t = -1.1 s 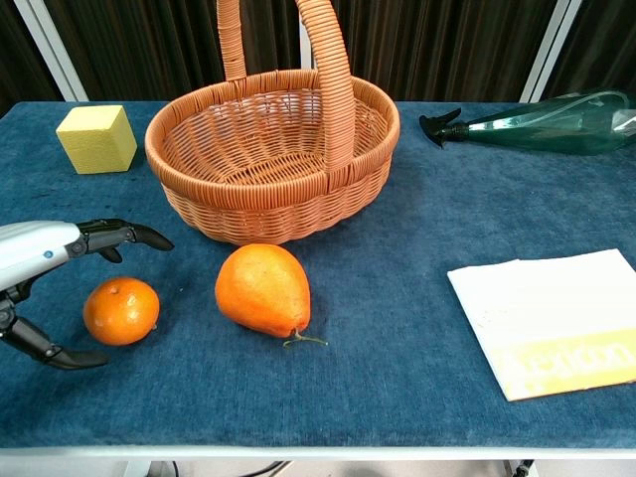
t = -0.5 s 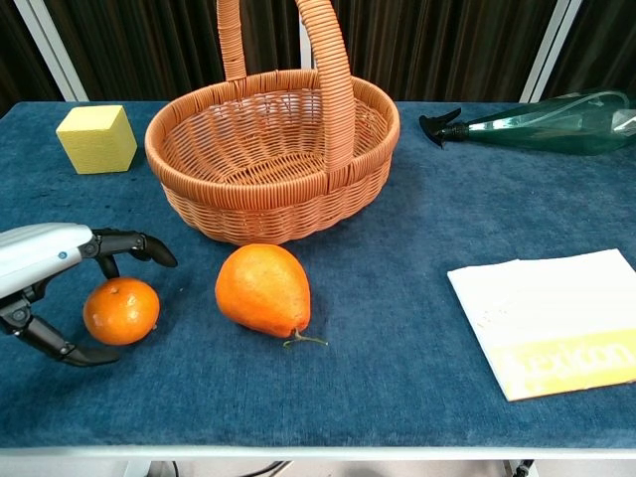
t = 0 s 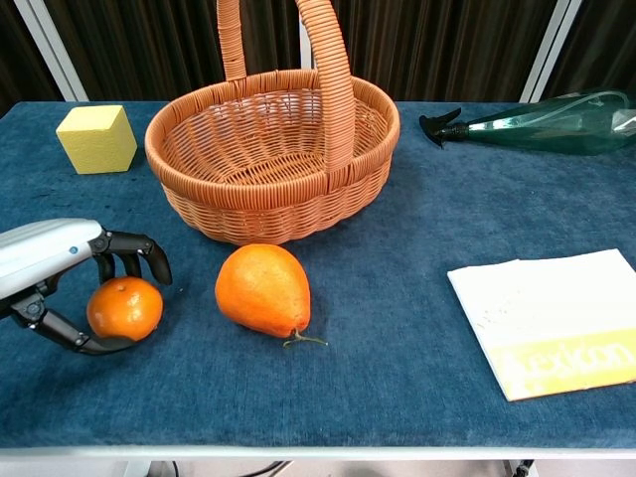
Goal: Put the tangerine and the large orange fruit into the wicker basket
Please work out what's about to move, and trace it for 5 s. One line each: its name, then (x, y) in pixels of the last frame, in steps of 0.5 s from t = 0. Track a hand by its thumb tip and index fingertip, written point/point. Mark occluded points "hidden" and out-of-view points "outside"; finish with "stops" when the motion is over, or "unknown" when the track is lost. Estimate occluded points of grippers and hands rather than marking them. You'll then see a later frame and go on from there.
small tangerine: (125, 309) (82, 246) (112, 164) (203, 105) (261, 119) (277, 163) (267, 166) stops
five-fingered robot hand: (134, 342)/(168, 282) (100, 276)/(119, 223) (131, 191)/(145, 142) (222, 125)/(231, 85) (280, 134)/(287, 98) (284, 167)/(312, 81) (238, 134)/(272, 70) (75, 170)/(103, 110) (67, 270)/(100, 215) (162, 316)/(208, 240) (213, 321)/(264, 233)

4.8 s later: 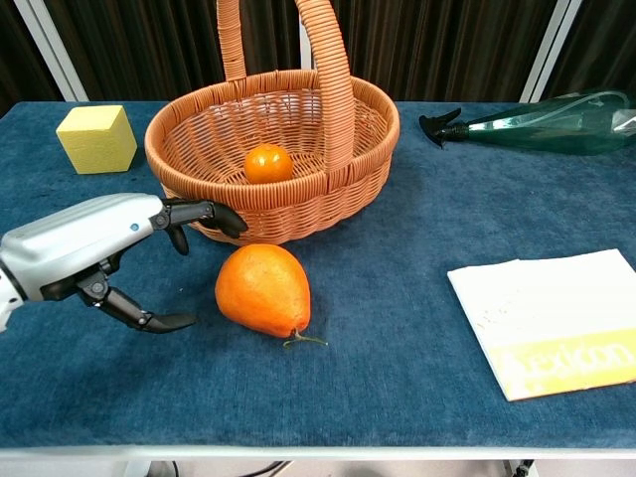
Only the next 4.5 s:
large orange fruit: (263, 289) (263, 289) (267, 292) (253, 288) (172, 204) (122, 76) (220, 114) (294, 142) (342, 151) (325, 152)
five-fingered robot hand: (196, 319)/(246, 230) (240, 325)/(290, 237) (265, 331)/(310, 251) (258, 321)/(293, 264) (181, 236)/(214, 174) (136, 102)/(155, 44) (231, 136)/(247, 88) (287, 158)/(309, 103) (238, 139)/(269, 60) (102, 109)/(135, 26)

